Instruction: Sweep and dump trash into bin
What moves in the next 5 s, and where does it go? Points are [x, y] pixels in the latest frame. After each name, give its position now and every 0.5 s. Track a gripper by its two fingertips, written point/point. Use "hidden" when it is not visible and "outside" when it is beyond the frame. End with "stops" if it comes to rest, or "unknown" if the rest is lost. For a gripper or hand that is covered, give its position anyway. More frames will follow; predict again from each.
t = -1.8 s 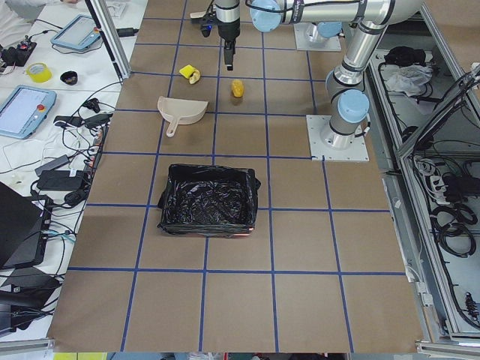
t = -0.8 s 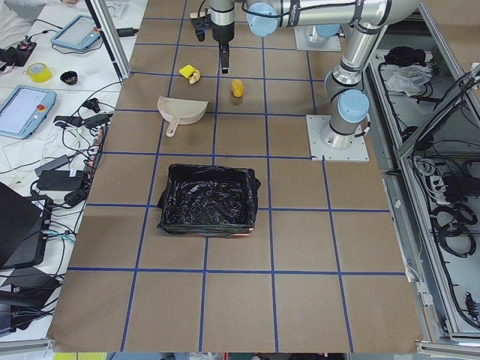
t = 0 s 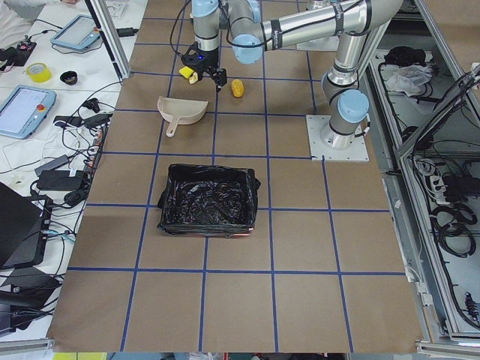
beige dustpan: [181, 112] [181, 112] [181, 112] [181, 112] [180, 111] [179, 111] [178, 109] [178, 100] [178, 94] [178, 94] [182, 96]
beige hand brush with black bristles: hidden hidden hidden [209, 16] [208, 15] [207, 15] [207, 18] [205, 35] [204, 48] hidden hidden
yellow sponge piece: [187, 71] [187, 71] [187, 71] [187, 71] hidden hidden hidden hidden [186, 74] [185, 86] [188, 93]
pale croissant: [194, 76] hidden hidden hidden hidden hidden hidden hidden hidden [189, 92] [193, 94]
robot's left gripper: [217, 92]/[200, 82] [197, 112]/[177, 105] [182, 121]/[162, 113] [176, 129]/[157, 122] [177, 131]/[158, 125] [171, 131]/[164, 128] [171, 127]/[164, 124] [172, 111]/[164, 109] stops
robot's right gripper: outside [233, 9]/[228, 0] [232, 13]/[227, 6] [230, 12]/[227, 7] [229, 9]/[227, 7] [230, 4]/[229, 2] [228, 15]/[228, 12] [226, 33]/[227, 30] [221, 53]/[221, 50] [218, 70]/[218, 68] [214, 71]/[214, 69]

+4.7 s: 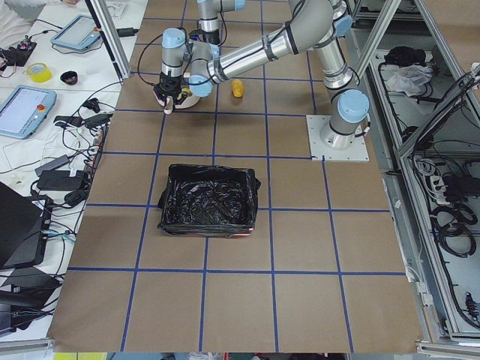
beige dustpan: [178, 94] [186, 97] [194, 100] [207, 104] [221, 108] [235, 112] stops
beige hand brush with black bristles: hidden hidden [223, 47] [228, 49] [236, 51] [243, 54] [233, 68] [223, 82] [219, 85] [221, 75] hidden
yellow sponge piece: [185, 92] [191, 94] [197, 96] [210, 101] [224, 105] [239, 110] stops
pale croissant: [189, 92] [196, 95] [203, 97] [216, 101] [231, 105] [246, 110] stops
robot's left gripper: [173, 110]/[166, 109] [173, 110]/[166, 108] [179, 114]/[172, 112] [203, 123]/[196, 121] [224, 126]/[217, 124] [228, 128]/[221, 126] stops
robot's right gripper: [215, 73]/[215, 72] [221, 64]/[221, 61] [239, 46]/[239, 42] [252, 44]/[254, 40] [259, 50]/[261, 46] [263, 55]/[265, 51] [260, 65]/[262, 61] [251, 82]/[252, 79] [246, 87]/[246, 84] [245, 78]/[244, 75] [264, 60]/[265, 57]

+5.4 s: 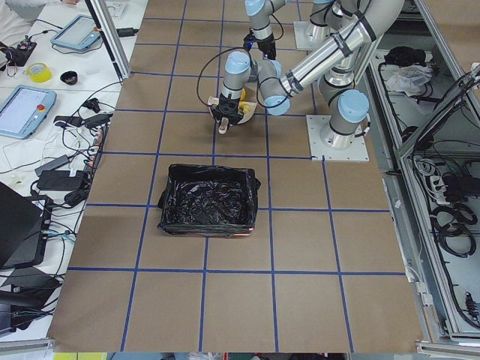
beige dustpan: [232, 111] [232, 111] [230, 110] [227, 111] [223, 114] [219, 118] [216, 140] [214, 165] [214, 180] [214, 196] [212, 203]
beige hand brush with black bristles: hidden [233, 88] [231, 77] [227, 60] [219, 38] [212, 15] [206, 9] [204, 9] [205, 12] [207, 15] [208, 16]
yellow sponge piece: [237, 109] [238, 109] [236, 107] [229, 108] [219, 111] [210, 113] [204, 137] [200, 162] [200, 175] [200, 187] [200, 193]
pale croissant: [244, 108] [244, 109] [242, 108] [238, 108] [231, 110] [225, 113] [221, 135] [220, 160] [220, 173] [220, 186] [221, 192]
orange-yellow bread roll: [240, 94] hidden hidden hidden hidden [205, 107] [202, 127] [200, 150] [203, 162] [205, 174] [212, 181]
robot's left gripper: [227, 129]/[220, 127] [227, 129]/[220, 127] [225, 128]/[218, 126] [224, 122]/[217, 121] [207, 115]/[199, 113] [197, 133]/[188, 130] [189, 164]/[180, 160] [184, 200]/[175, 195] [183, 228]/[174, 223] [181, 224]/[172, 220] [173, 222]/[166, 218]
robot's right gripper: [273, 72]/[274, 69] [264, 89]/[265, 86] [262, 87]/[263, 84] [250, 57]/[251, 53] [229, 27]/[230, 23] [231, 11]/[231, 8] [229, 4]/[229, 1] [224, 9]/[224, 7] [225, 13]/[225, 10] [226, 10]/[226, 2] outside

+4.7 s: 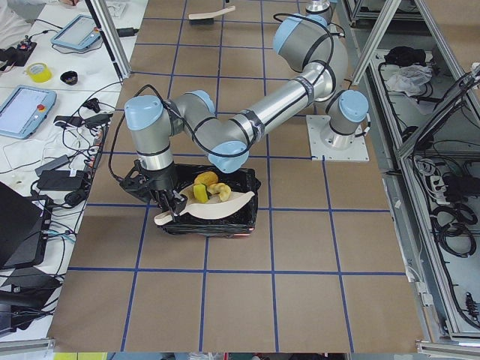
beige dustpan: [214, 202] [210, 204] [206, 206] [201, 204] [195, 192] [191, 184] [189, 180] [186, 175] [187, 170] [189, 166] [188, 162]
orange-yellow bread roll: [206, 180] [217, 182] [227, 185] [235, 187] stops
robot's left gripper: [177, 221]/[169, 216] [172, 224]/[165, 219] [163, 213]/[157, 208] [148, 199]/[144, 196] [138, 172]/[136, 171] [142, 167]/[140, 167] [130, 145]/[129, 146] [137, 141]/[136, 143] [142, 132]/[141, 134] [148, 128]/[147, 131] [154, 121]/[153, 125]
robot's right gripper: [226, 3]/outside outside outside outside outside outside outside outside stops

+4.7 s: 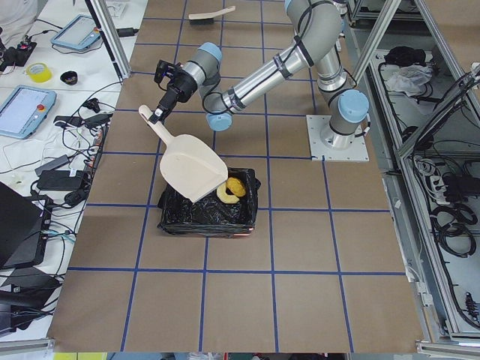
beige dustpan: [191, 164] [185, 162] [180, 160] [177, 155] [180, 141] [183, 127] [185, 114] [185, 108] [185, 102] [184, 102] [184, 106]
robot's left gripper: [150, 123]/[149, 127] [157, 119]/[155, 124] [148, 106]/[147, 110] [149, 113]/[147, 117] [141, 115]/[139, 115] [134, 109]/[132, 106] [157, 103]/[151, 99] [172, 107]/[165, 104] [174, 116]/[166, 114] [173, 119]/[165, 118] [175, 126]/[167, 125]

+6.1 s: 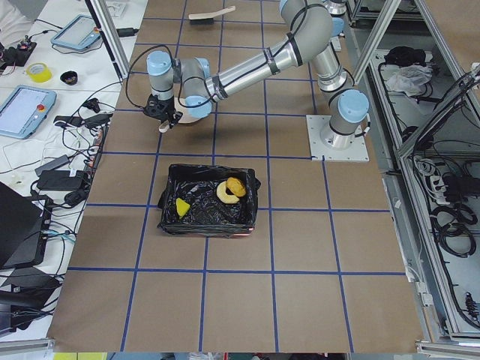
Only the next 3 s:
robot's left gripper: [171, 127]/[164, 125] [172, 128]/[165, 126] [174, 129]/[164, 126] [177, 122]/[159, 116] [175, 112]/[164, 100] [183, 99]/[181, 84] [197, 84]/[196, 70]

